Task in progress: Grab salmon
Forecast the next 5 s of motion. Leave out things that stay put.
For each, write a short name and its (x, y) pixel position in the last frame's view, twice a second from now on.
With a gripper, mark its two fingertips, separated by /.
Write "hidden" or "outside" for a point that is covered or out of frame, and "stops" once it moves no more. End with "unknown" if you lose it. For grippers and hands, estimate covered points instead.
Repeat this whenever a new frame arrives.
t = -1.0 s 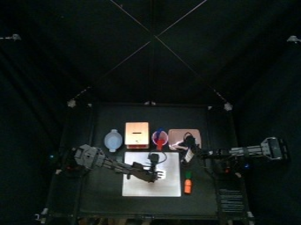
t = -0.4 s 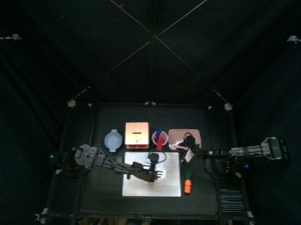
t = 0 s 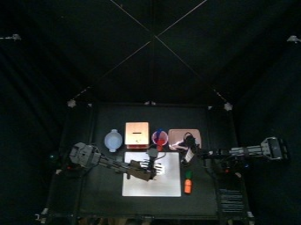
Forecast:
left gripper: (152, 175)/(156, 164) (150, 166)/(154, 155) (136, 166)/(142, 157) (131, 159)/(132, 157) (128, 158)/(128, 156) (130, 156)/(130, 154) (134, 155)/(135, 153) (135, 160)/(137, 157) (139, 169)/(141, 162) (140, 172)/(142, 165) (141, 175)/(143, 167)
right gripper: (172, 147)/(172, 145) (172, 148)/(172, 146) (171, 151)/(171, 149) (172, 157)/(172, 156) (172, 157)/(172, 156) (172, 155)/(172, 154) (171, 154)/(171, 153) (170, 151)/(170, 149) (172, 147)/(172, 146) (173, 149)/(173, 148) (173, 151)/(173, 150)

